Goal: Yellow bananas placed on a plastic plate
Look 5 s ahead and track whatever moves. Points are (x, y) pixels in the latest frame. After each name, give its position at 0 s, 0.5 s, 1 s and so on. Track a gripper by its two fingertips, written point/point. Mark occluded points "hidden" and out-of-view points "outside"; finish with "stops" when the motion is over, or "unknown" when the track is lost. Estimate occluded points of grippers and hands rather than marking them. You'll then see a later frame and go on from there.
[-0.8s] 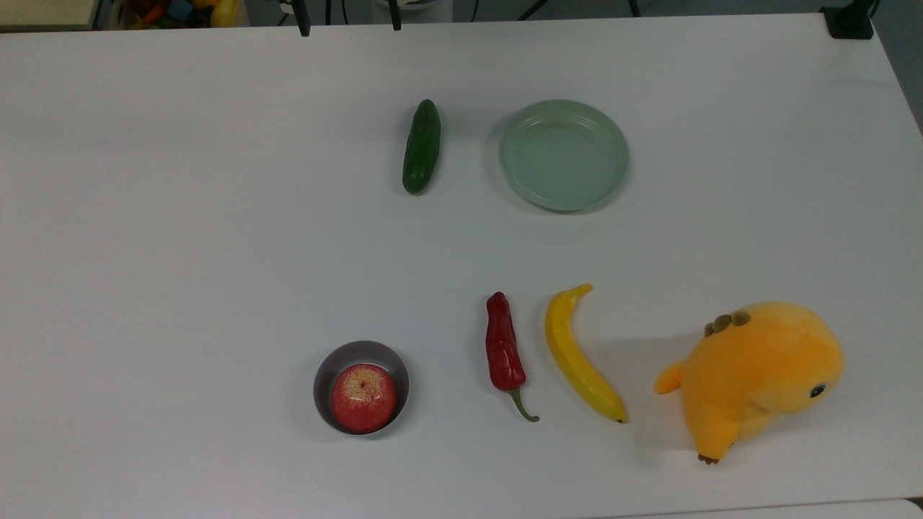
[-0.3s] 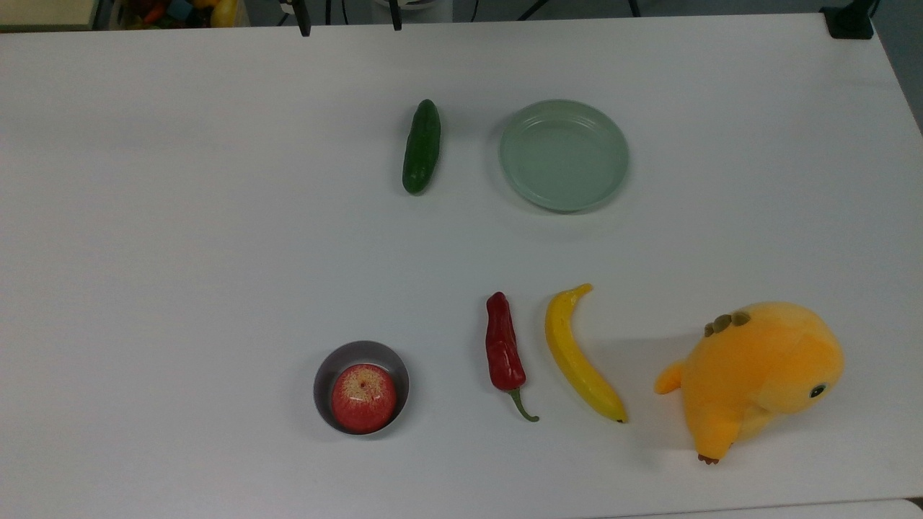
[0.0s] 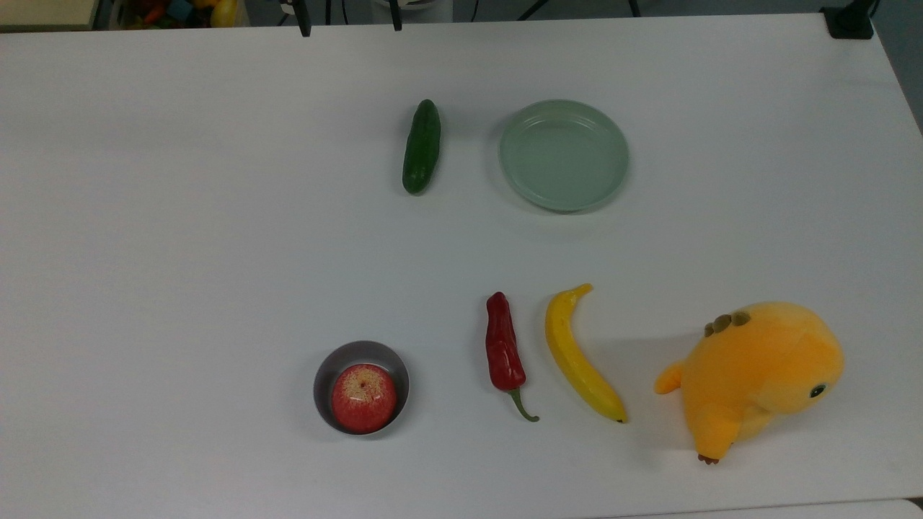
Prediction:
yellow banana: (577, 356) (577, 356) (577, 356) (577, 356) (577, 356) (577, 356) (577, 356) (580, 356) (585, 353) (574, 307) (548, 209)
gripper: (313, 33)/(395, 28) (345, 57)/(425, 49) (414, 124)/(498, 116) (496, 227)/(576, 223) (525, 292)/(598, 291) (532, 316)/(601, 314) (531, 330)/(596, 327) (543, 337)/(575, 335) (550, 339)/(572, 338) (543, 294)/(568, 294) (517, 181)/(542, 183)

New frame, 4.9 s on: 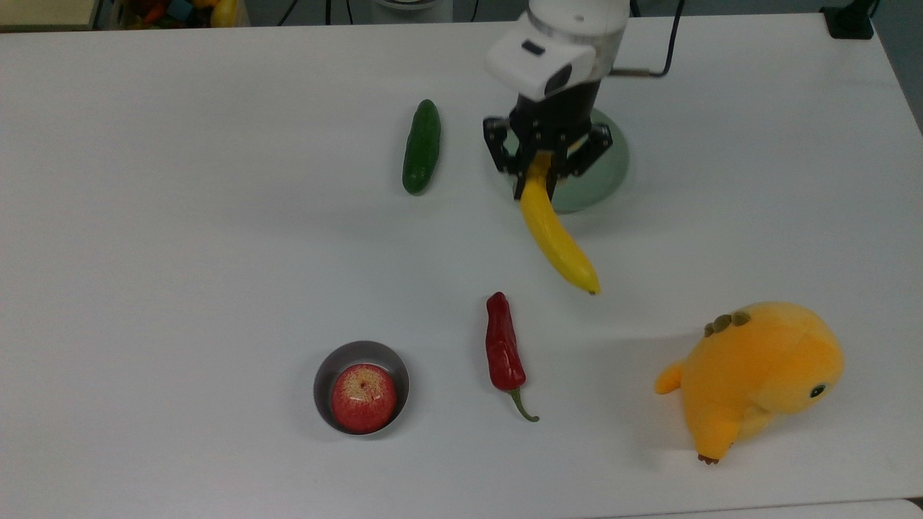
yellow banana: (549, 219) (536, 143) (535, 105) (551, 126) (552, 140) (543, 149) stops
gripper: (518, 195)/(544, 197) (503, 94)/(527, 95) (500, 74)/(523, 75) (537, 101)/(557, 104) (532, 115)/(552, 121) (516, 110)/(558, 126) (510, 95)/(565, 118) (511, 57)/(571, 86) (463, 6)/(530, 38) outside (340, 9)/(422, 1)

